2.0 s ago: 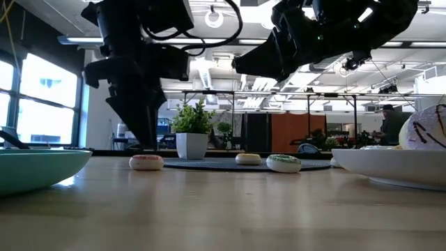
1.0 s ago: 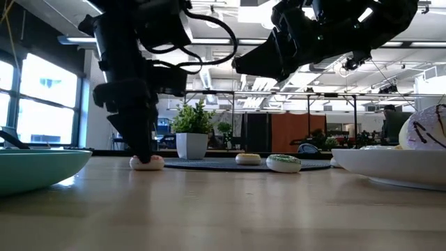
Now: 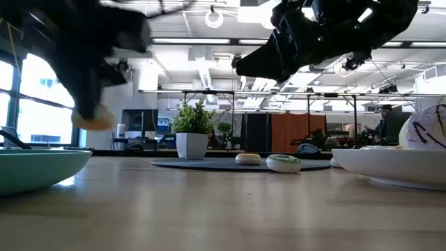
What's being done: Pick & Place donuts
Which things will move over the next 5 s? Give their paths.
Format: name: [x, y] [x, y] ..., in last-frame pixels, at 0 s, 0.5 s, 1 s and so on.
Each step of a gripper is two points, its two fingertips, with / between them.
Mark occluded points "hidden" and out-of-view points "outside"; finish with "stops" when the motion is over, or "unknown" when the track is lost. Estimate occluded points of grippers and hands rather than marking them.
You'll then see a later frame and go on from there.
pink sprinkled donut: [93, 118] [17, 132] [0, 144] [14, 133] [24, 140] [28, 147] [30, 144] [41, 134] [35, 132] hidden hidden
robot's left gripper: [89, 117]/[89, 117] outside outside [0, 136]/outside [7, 142]/outside [33, 153]/outside [37, 152]/[7, 141] [39, 146]/[12, 133] [46, 128]/[16, 111] [38, 135]/[8, 122] [34, 123]/[4, 106]
robot's right gripper: [235, 67]/[235, 73] [235, 67]/[235, 73] [235, 67]/[235, 73] [235, 67]/[235, 73] [235, 67]/[235, 73] [235, 67]/[235, 73] [225, 42]/[221, 52] [146, 85]/[146, 96] [53, 73]/[67, 90] [37, 126]/[55, 140] [80, 84]/[90, 98]

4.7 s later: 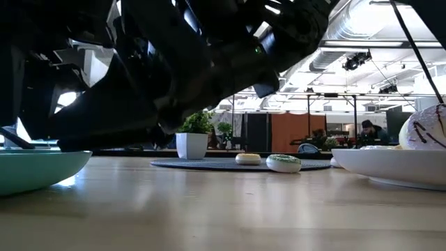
green sprinkled donut: [284, 163] [284, 163] [284, 163] [283, 163] [262, 143] [168, 71] [95, 117] [50, 139] [53, 124] [56, 130] [53, 141]
robot's left gripper: [37, 135]/[7, 122] [52, 88]/[28, 64] [97, 33]/[93, 18] [98, 35]/[96, 23] [100, 34]/[98, 23] [103, 33]/[102, 23] [101, 34]/[100, 23] [99, 34]/[97, 23] [95, 34]/[89, 19] [79, 68]/[64, 48] [51, 127]/[31, 117]
robot's right gripper: [41, 133]/[58, 145] [161, 83]/[163, 87] [245, 104]/[243, 106] [287, 160]/[285, 159] [267, 156]/[267, 157] [166, 51]/[166, 51] [66, 115]/[67, 115] [51, 140]/[61, 143] [58, 122]/[71, 129] [61, 124]/[72, 130] [61, 126]/[72, 132]

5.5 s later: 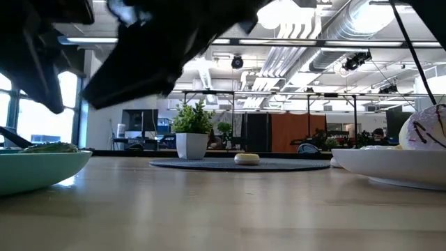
robot's left gripper: [56, 112]/[40, 100] [102, 82]/[100, 73] [138, 96]/[143, 94] [144, 102]/[152, 99] [160, 96]/[167, 90] [174, 96]/[180, 90] [160, 100]/[165, 96] [149, 90]/[154, 86] [143, 47]/[148, 39] [141, 52]/[145, 43] [139, 52]/[144, 42]
robot's right gripper: [84, 97]/[91, 104] [236, 93]/[236, 92] [298, 132]/[298, 130] [337, 159]/[338, 156] [305, 142]/[307, 140] [242, 129]/[243, 130] [245, 161]/[248, 159] [179, 94]/[180, 94] outside outside [174, 91]/[174, 87]

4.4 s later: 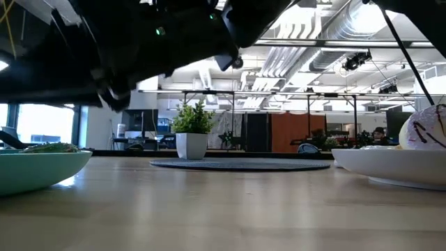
orange glazed donut: [346, 162] [346, 162] [346, 162] [346, 162] [346, 162] [346, 162] [346, 162] [306, 129] [256, 88] [193, 52] [37, 102]
round gray placemat: [241, 164] [241, 164] [241, 164] [241, 164] [241, 164] [241, 164] [241, 164] [221, 164] [197, 165] stops
small plant in white pot: [192, 130] [192, 130] [192, 130] [192, 130] [192, 130] [192, 130] [192, 130] [188, 130] [183, 130] stops
robot's right gripper: outside [113, 92]/[120, 92] [276, 63]/[274, 62] [329, 117]/[330, 115] [343, 158]/[344, 156] [342, 157]/[344, 155] [342, 157]/[345, 155] [341, 166]/[343, 163] [255, 90]/[256, 91] [195, 45]/[195, 45] [25, 89]/[29, 93]

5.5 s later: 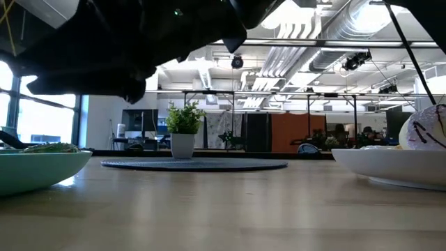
robot's left gripper: [146, 48]/[150, 40] [130, 49]/[133, 42] [102, 30]/[102, 19] [111, 43]/[109, 34] [120, 61]/[116, 52] [120, 67]/[117, 59] stops
robot's right gripper: [7, 62]/[24, 82] [201, 35]/[201, 41] [303, 16]/[298, 23] [351, 29]/[343, 36] [359, 43]/[350, 48] [358, 53]/[349, 59] [357, 59]/[349, 63] stops

